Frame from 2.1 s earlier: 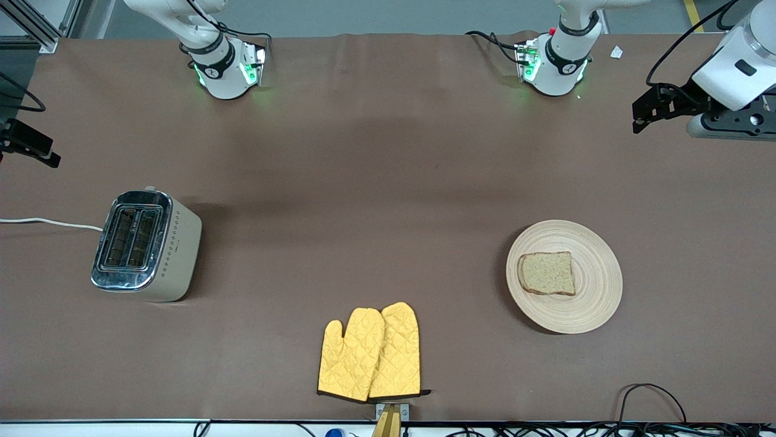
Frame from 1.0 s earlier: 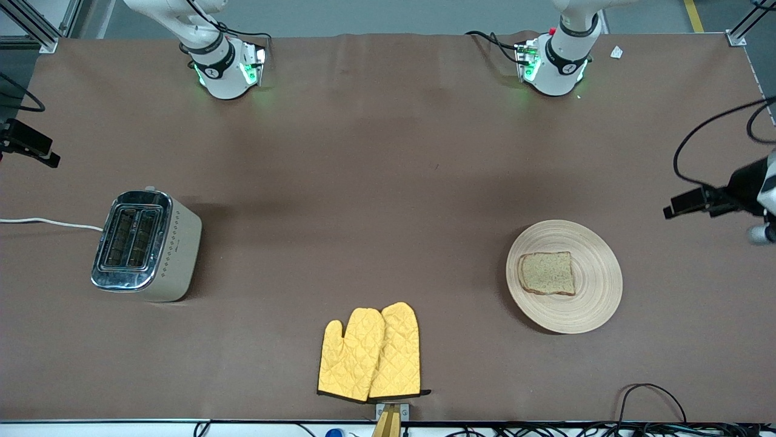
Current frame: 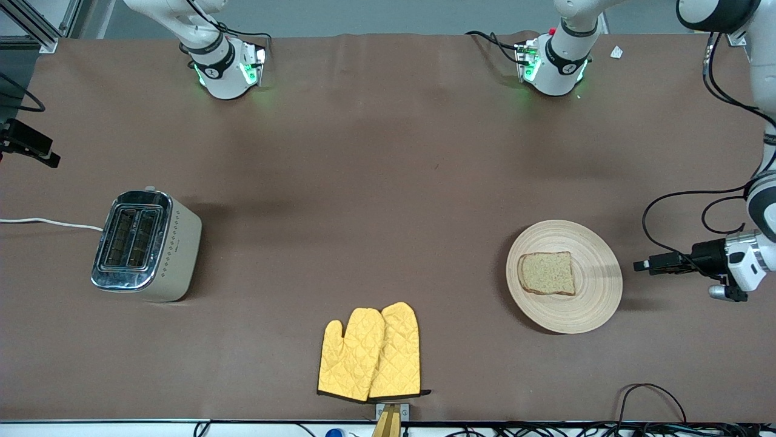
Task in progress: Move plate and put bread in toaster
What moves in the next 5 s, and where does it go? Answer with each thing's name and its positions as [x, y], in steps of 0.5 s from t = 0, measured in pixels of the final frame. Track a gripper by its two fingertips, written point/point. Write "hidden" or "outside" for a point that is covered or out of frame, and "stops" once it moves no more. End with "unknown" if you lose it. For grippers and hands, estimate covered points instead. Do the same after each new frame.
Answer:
round wooden plate: [564, 277] [564, 277] [564, 277] [563, 276] [550, 273] [498, 265] [440, 261] [391, 253] [355, 245] [355, 239] [356, 237]
slice of bread: [547, 273] [547, 273] [547, 273] [546, 273] [533, 270] [482, 259] [425, 256] [378, 249] [342, 243] [342, 237] [343, 234]
robot's left gripper: [634, 268]/[648, 272] [624, 274]/[631, 277] [616, 276]/[621, 278] [612, 277]/[613, 278] [603, 278]/[604, 280] [550, 277]/[551, 278] [484, 274]/[485, 275] [442, 259]/[443, 260] [403, 246]/[405, 246] [403, 238]/[404, 239] [404, 239]/[410, 241]
robot's right gripper: [2, 158]/[55, 161] [2, 158]/[55, 161] [2, 158]/[55, 161] [2, 158]/[55, 161] [2, 158]/[55, 161] [2, 158]/[55, 161] [2, 158]/[55, 161] outside/[50, 161] [3, 159]/[54, 162] [32, 180]/[79, 183] [147, 217]/[182, 227]

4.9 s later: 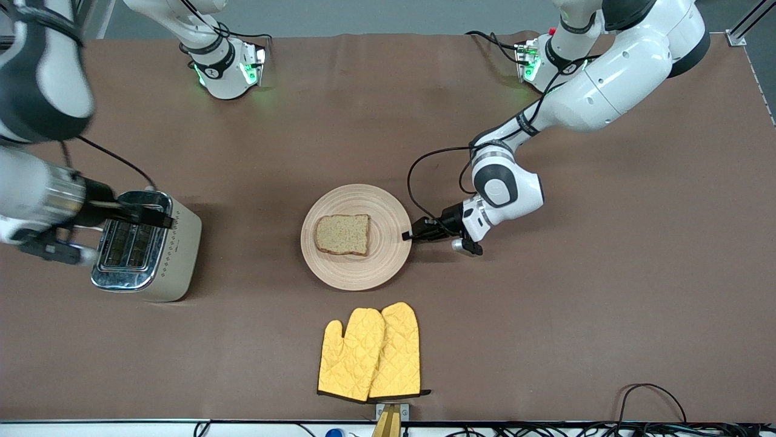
slice of bread: [343, 234] [343, 234] [343, 234] [343, 234] [344, 235] [345, 237] [323, 240] [263, 232] [163, 221] [121, 226] [126, 237]
robot's left gripper: [403, 237]/[407, 239] [425, 257]/[442, 260] [468, 289]/[484, 291] [515, 309]/[531, 312] [552, 319]/[575, 320] [577, 309]/[608, 307] [619, 264]/[662, 260] [657, 219]/[710, 210] [669, 179]/[722, 171] [665, 153]/[719, 147] [657, 151]/[709, 146]
robot's right gripper: [130, 212]/[166, 221] [249, 232]/[282, 239] [290, 230]/[321, 238] [303, 234]/[327, 242] [312, 233]/[329, 239] [321, 236]/[323, 236] [314, 236]/[316, 236] [249, 225]/[251, 225] [137, 219]/[139, 219] [77, 216]/[79, 216] [79, 228]/[81, 228]

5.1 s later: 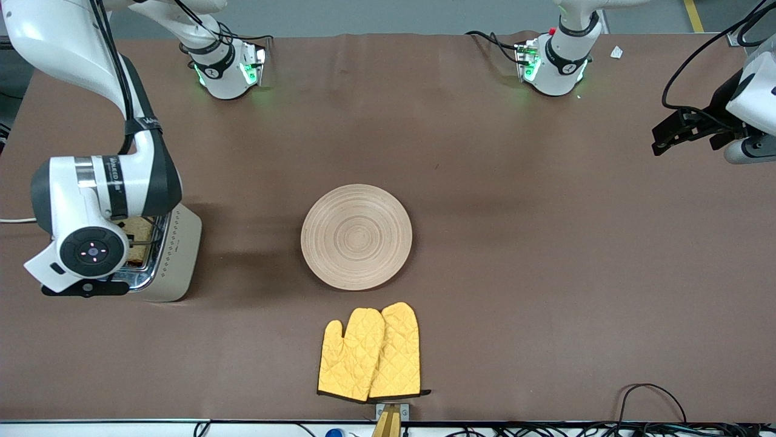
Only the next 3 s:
robot's left gripper: [656, 151]/[709, 146] [656, 138]/[709, 133] [655, 138]/[708, 133] [643, 135]/[696, 133] [642, 132]/[696, 129] stops
robot's right gripper: [91, 232]/[93, 232] [124, 238]/[134, 240] [69, 214]/[117, 220] [20, 178]/[70, 182] [7, 142]/[58, 147] [11, 138]/[60, 143] [2, 150]/[53, 155]

